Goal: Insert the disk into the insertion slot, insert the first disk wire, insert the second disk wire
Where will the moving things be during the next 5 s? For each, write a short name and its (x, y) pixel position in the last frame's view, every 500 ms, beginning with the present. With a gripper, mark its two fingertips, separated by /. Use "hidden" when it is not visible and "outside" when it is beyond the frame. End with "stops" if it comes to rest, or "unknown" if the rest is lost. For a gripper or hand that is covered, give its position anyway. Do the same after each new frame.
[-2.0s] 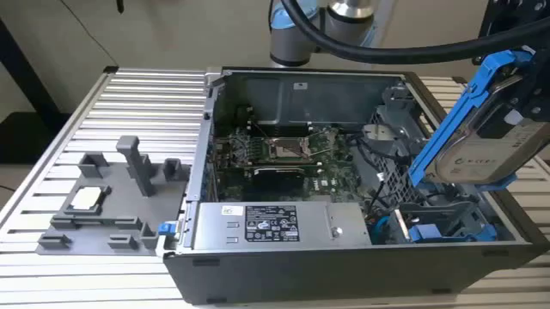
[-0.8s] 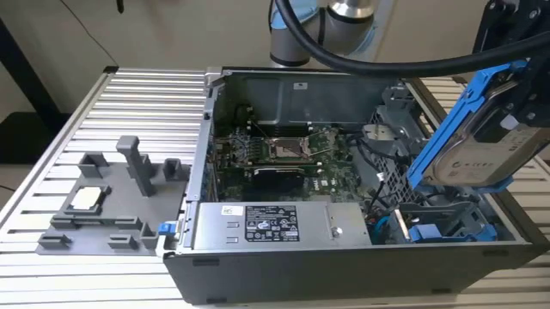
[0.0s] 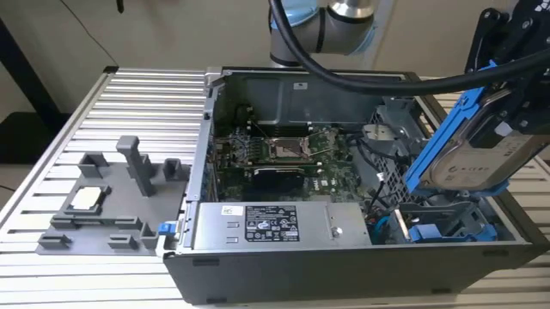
hard disk in blue caddy: (492, 136) (488, 139) (486, 142) (486, 145) (486, 148) (487, 151) (488, 153) (488, 156) (488, 158) (487, 161) (486, 163)
gripper: (467, 129)/(480, 145) (464, 133)/(477, 149) (462, 136)/(475, 153) (462, 140)/(475, 156) (462, 142)/(475, 158) (463, 144)/(476, 160) (465, 146)/(477, 162) (465, 149)/(478, 165) (464, 151)/(476, 167) (463, 153)/(475, 169) (462, 156)/(474, 172)

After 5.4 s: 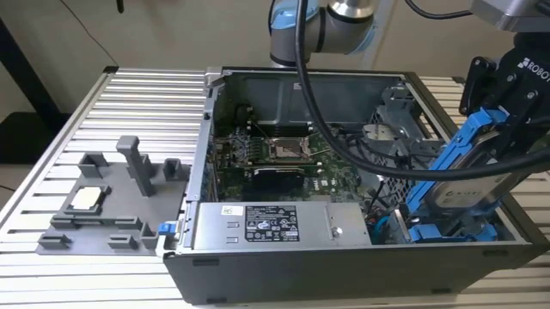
hard disk in blue caddy: (485, 165) (483, 167) (481, 170) (479, 172) (477, 176) (474, 179) (470, 183) (467, 188) (462, 193) (458, 197) (456, 200)
gripper: (462, 158)/(474, 174) (460, 162)/(471, 178) (458, 164)/(469, 180) (456, 166)/(468, 182) (454, 169)/(465, 185) (452, 172)/(463, 188) (449, 176)/(459, 192) (445, 181)/(455, 197) (442, 185)/(452, 201) (439, 190)/(448, 205) (437, 193)/(446, 208)

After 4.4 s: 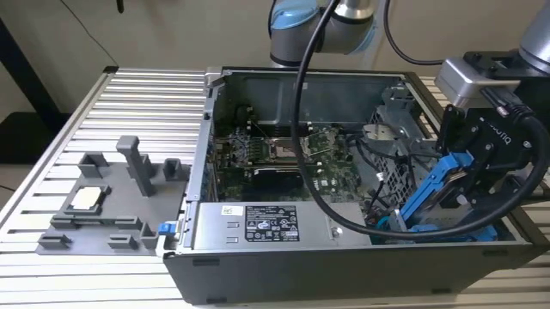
hard disk in blue caddy: (459, 197) (457, 199) (452, 205) (442, 214) (433, 223) (433, 223) (430, 228) (424, 235) stops
gripper: (439, 189)/(449, 204) (437, 193)/(446, 208) (437, 193)/(446, 208) (437, 193)/(446, 209) (436, 190)/(448, 211) (436, 190)/(448, 211) (436, 189)/(449, 211) (438, 183)/(454, 209) (446, 173)/(463, 199) (454, 171)/(472, 197) (463, 168)/(481, 194)

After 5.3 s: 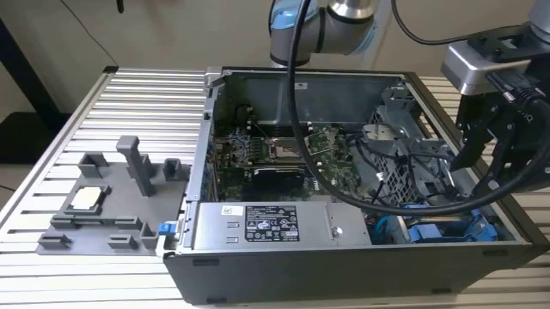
gripper: (463, 165)/(481, 191) (459, 160)/(478, 185) (460, 157)/(479, 181) (459, 154)/(477, 178) (453, 152)/(470, 175) (453, 153)/(470, 176) (453, 153)/(470, 176) (453, 154)/(469, 175) (457, 160)/(464, 170) stops

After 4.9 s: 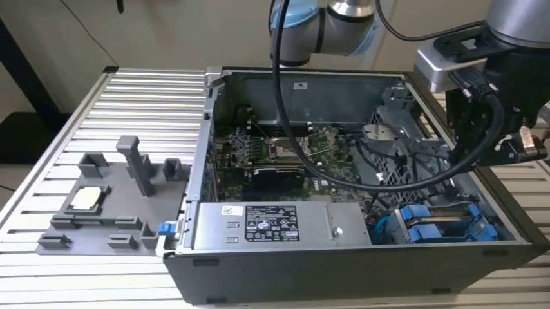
black disk wire: (426, 162) (427, 163) (427, 163) (430, 164) (430, 165) (431, 166) (431, 167) (431, 169) (431, 170) stops
gripper: (458, 162)/(462, 168) (458, 162)/(462, 168) (460, 164)/(464, 170) (464, 166)/(468, 172) (466, 168)/(470, 174) (464, 170)/(469, 176) (463, 172)/(467, 178) (463, 176)/(467, 182) (465, 182)/(469, 187) (465, 188)/(469, 193) (462, 191)/(466, 197)

